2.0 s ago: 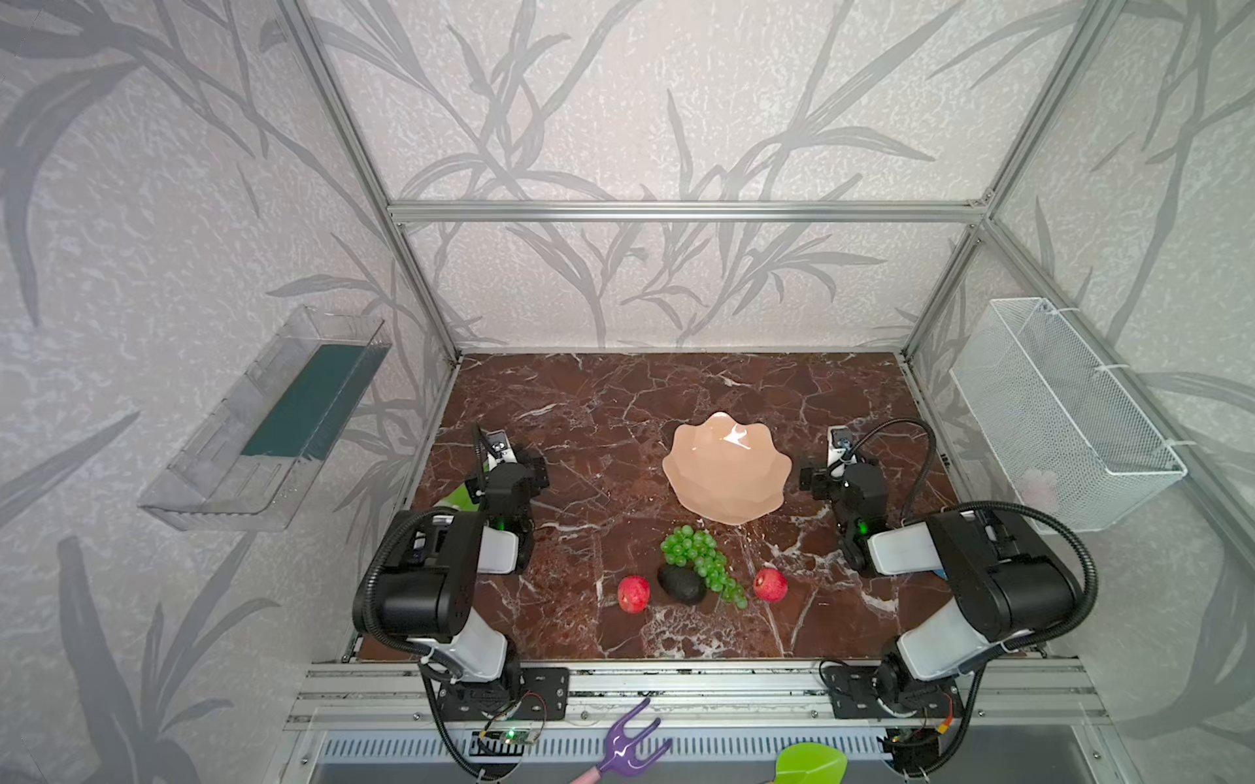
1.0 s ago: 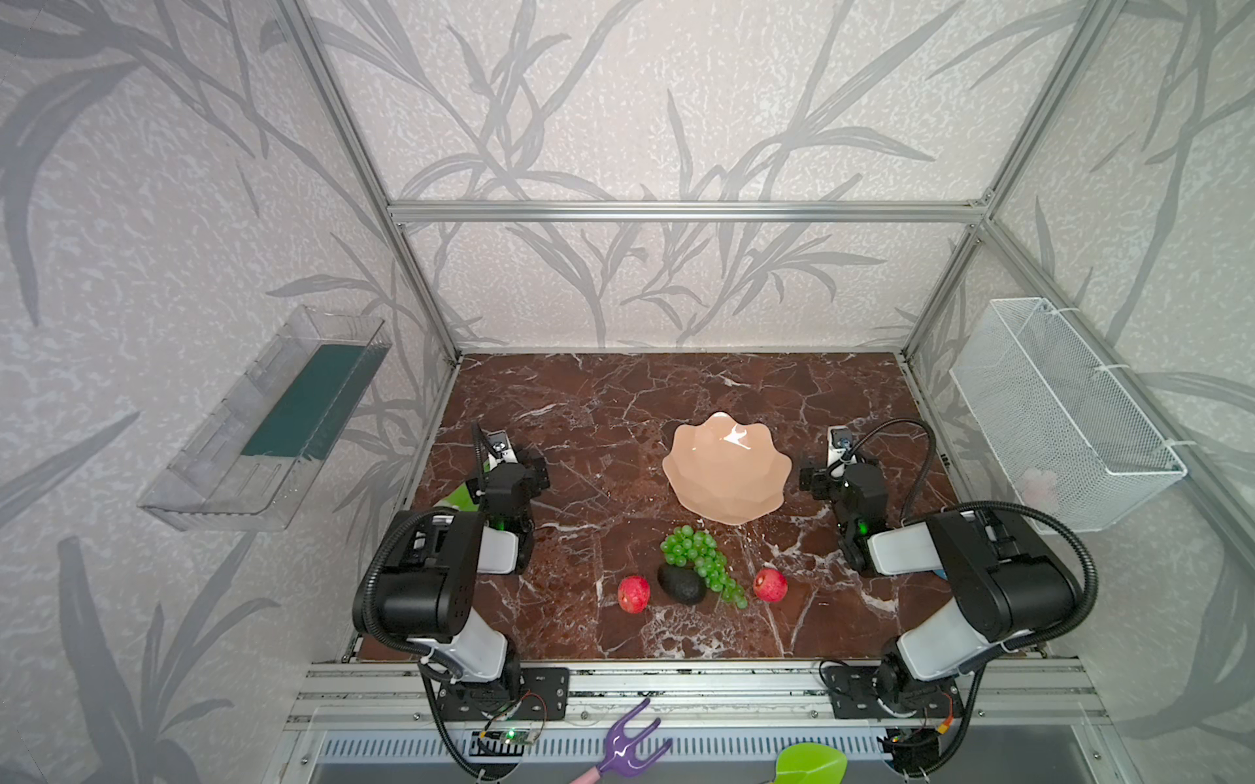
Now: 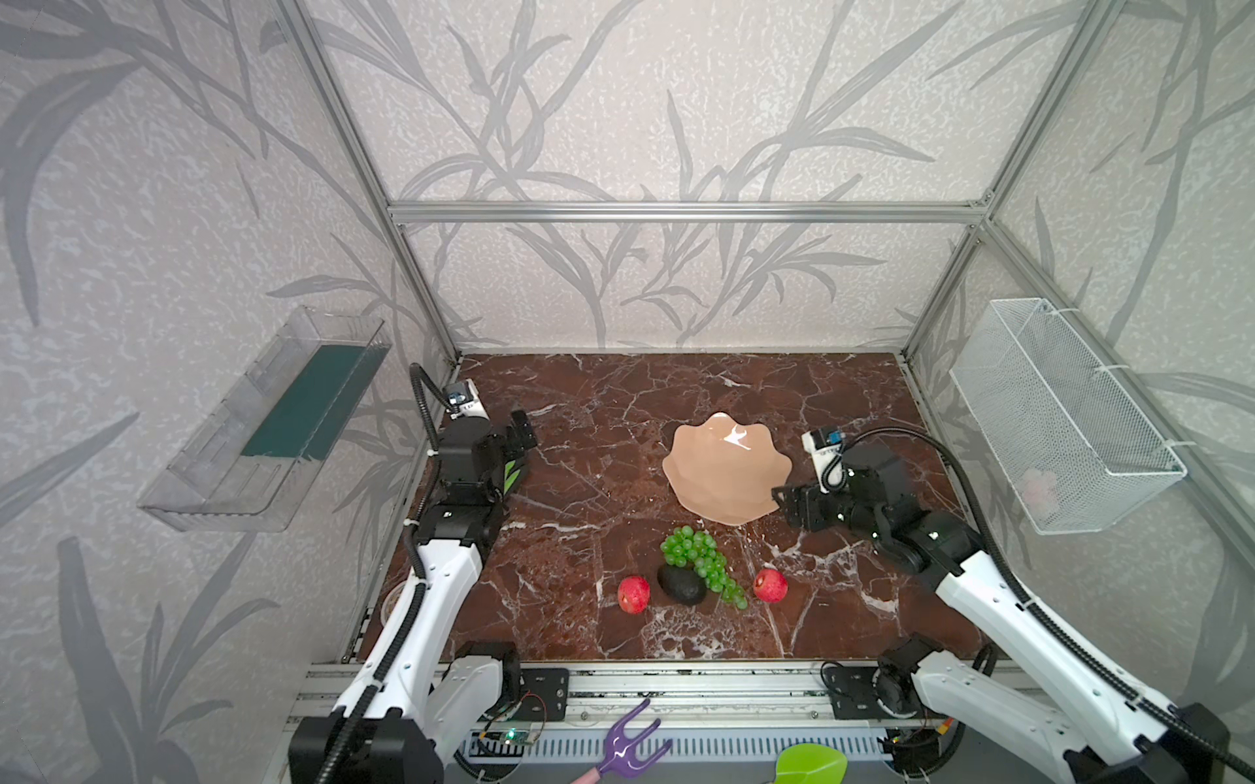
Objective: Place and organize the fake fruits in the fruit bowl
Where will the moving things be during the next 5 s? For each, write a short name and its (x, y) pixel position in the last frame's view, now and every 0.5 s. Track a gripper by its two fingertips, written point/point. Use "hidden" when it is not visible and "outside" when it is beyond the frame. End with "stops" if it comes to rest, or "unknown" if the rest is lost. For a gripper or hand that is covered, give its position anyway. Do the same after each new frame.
red apple: (771, 584) hidden hidden hidden hidden (743, 466) (714, 455) (709, 457) (711, 463) stops
robot's left gripper: (462, 422)/(517, 406) (462, 427)/(518, 411) (462, 427)/(518, 411) (461, 428)/(517, 411) (461, 428)/(516, 411) (461, 430)/(516, 414) (461, 431)/(516, 414) (462, 431)/(517, 414) (461, 431)/(517, 414) (468, 434)/(522, 418) (554, 477)/(601, 475)
robot's right gripper: (773, 491)/(809, 482) (743, 578)/(778, 556) (746, 591)/(779, 566) (747, 599)/(777, 575) (766, 577)/(788, 560) (737, 475)/(762, 469) (703, 457)/(724, 452) (699, 460)/(719, 456) (695, 460)/(723, 456) (699, 427)/(740, 423) (731, 444)/(779, 436)

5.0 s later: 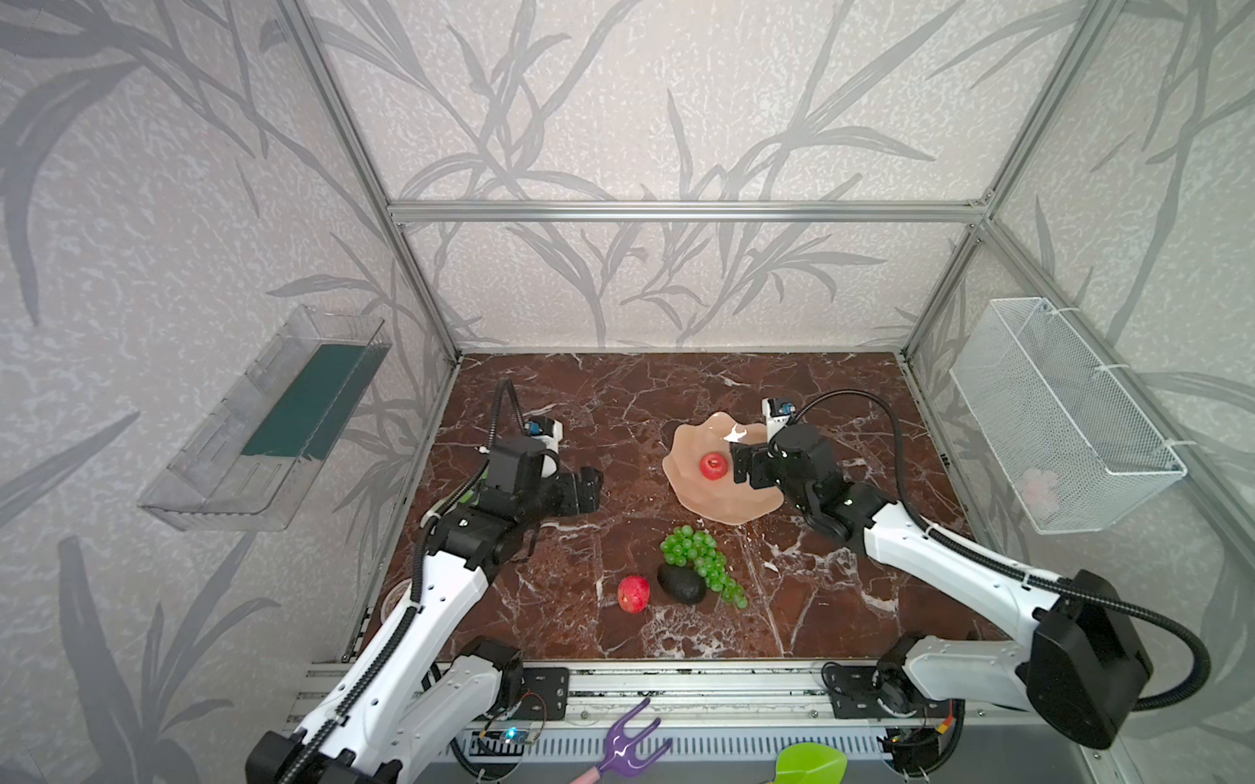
red apple: (633, 594) (633, 594) (633, 594) hidden (633, 582) (666, 506) hidden (735, 466) (737, 465) (736, 468) (733, 475)
robot's left gripper: (554, 477)/(601, 475) (584, 570)/(630, 572) (596, 600)/(641, 603) (614, 593)/(651, 595) (618, 591)/(644, 595) (648, 516)/(674, 523) (708, 437)/(730, 446) (740, 448)/(760, 459) (732, 454)/(752, 466) stops
robot's right gripper: (731, 444)/(779, 436) (739, 446)/(786, 440) (742, 451)/(788, 447) (744, 452)/(790, 450) (748, 453)/(793, 453) (760, 449)/(805, 451) (795, 479)/(843, 479) (807, 515)/(854, 519) (806, 524)/(852, 530) stops

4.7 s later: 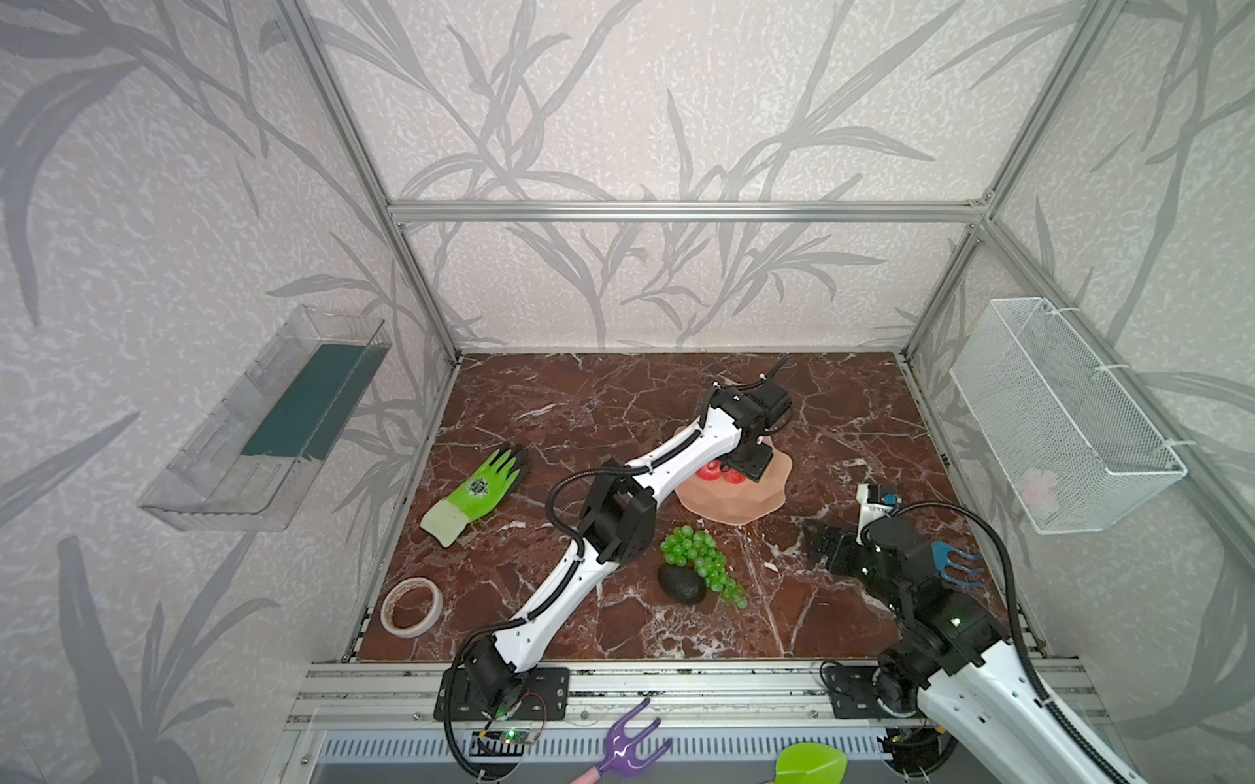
dark avocado: (680, 582) (680, 582) (680, 582) (680, 582) (680, 582) (679, 582) (675, 583) (671, 587) (671, 576) (693, 518) (732, 456)
robot's left gripper: (729, 458)/(757, 474) (722, 431)/(757, 449) (614, 406)/(665, 416) (528, 438)/(586, 432) (523, 446)/(580, 438) (522, 447)/(579, 438) (523, 447)/(579, 439) (522, 447)/(579, 439) (521, 448)/(578, 439) (517, 452)/(574, 443) (512, 456)/(569, 446)
robot's right gripper: (804, 523)/(848, 531) (790, 515)/(831, 517) (726, 539)/(761, 518) (681, 582)/(705, 547) (669, 600)/(688, 566) (670, 598)/(683, 573) (659, 599)/(677, 563) (663, 612)/(678, 577) (665, 609)/(678, 582) (693, 515)/(711, 495) (723, 457)/(744, 444)

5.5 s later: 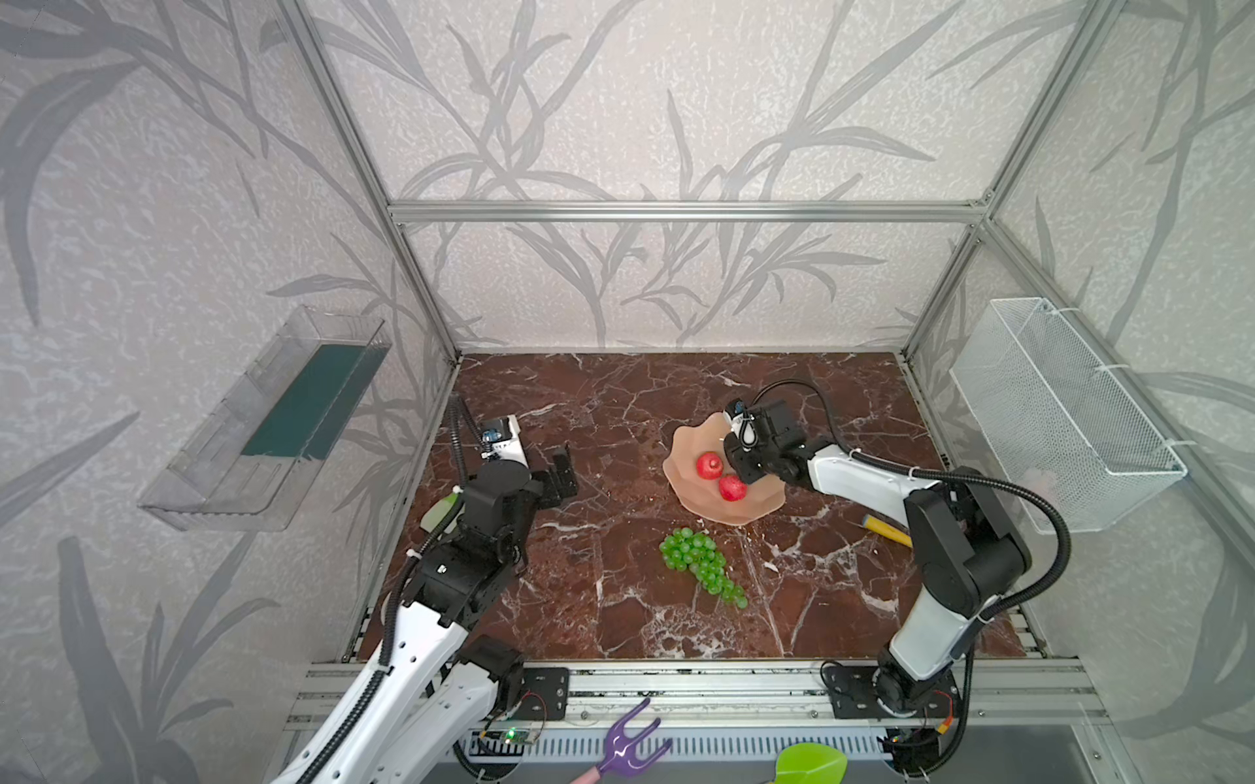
bunch of green grapes: (702, 563) (702, 563) (702, 563) (702, 563) (702, 563) (701, 563) (695, 560) (697, 537) (739, 477) (749, 462) (756, 462)
robot's right gripper: (728, 460)/(748, 448) (723, 459)/(748, 444) (725, 458)/(759, 441) (701, 557)/(729, 528) (690, 563)/(721, 540) (675, 564)/(705, 544) (677, 562)/(692, 551) (686, 539)/(699, 528) (729, 467)/(746, 461) (742, 453)/(758, 453) (752, 456)/(768, 458)

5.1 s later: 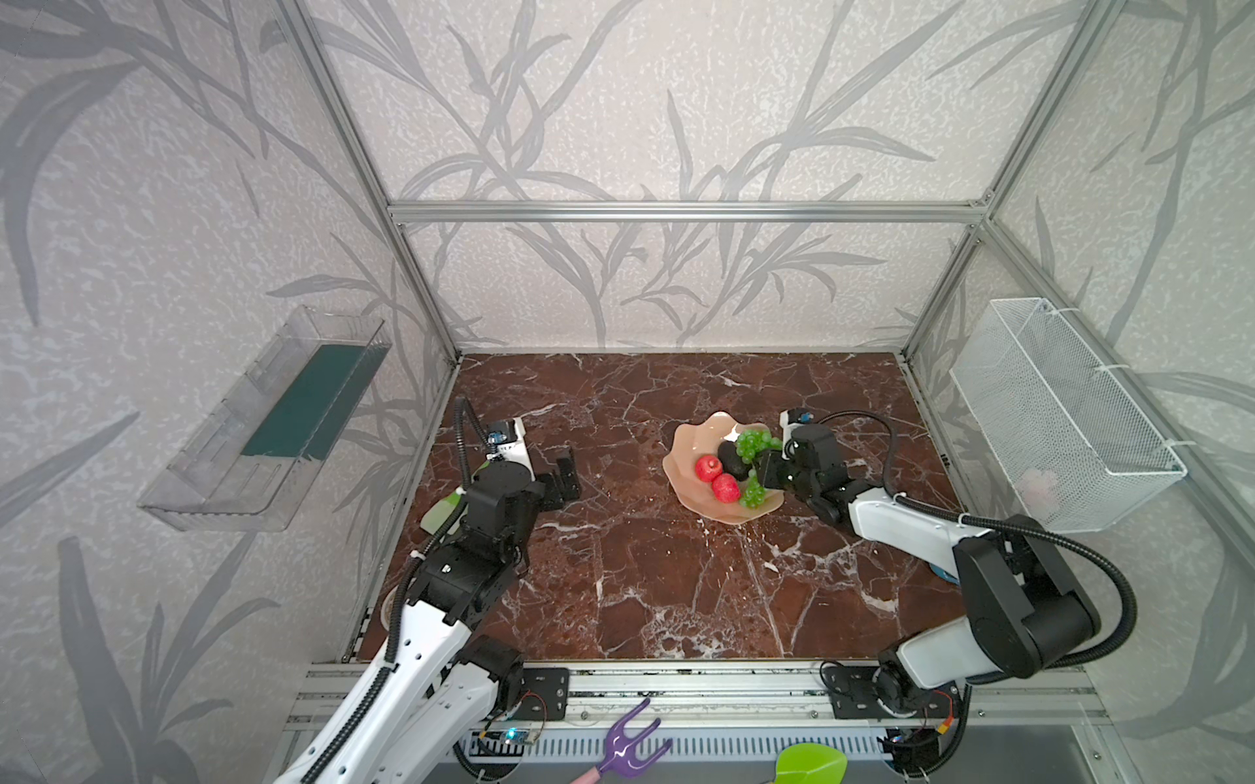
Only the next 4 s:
robot's left gripper: (514, 459)/(571, 450) (514, 458)/(571, 450) (502, 457)/(559, 448) (468, 469)/(520, 452) (481, 443)/(533, 434) (491, 462)/(540, 455) (487, 458)/(537, 450) stops
robot's right gripper: (754, 456)/(770, 458) (751, 452)/(782, 457) (778, 431)/(823, 429) (818, 471)/(868, 472) (810, 460)/(858, 458) stops

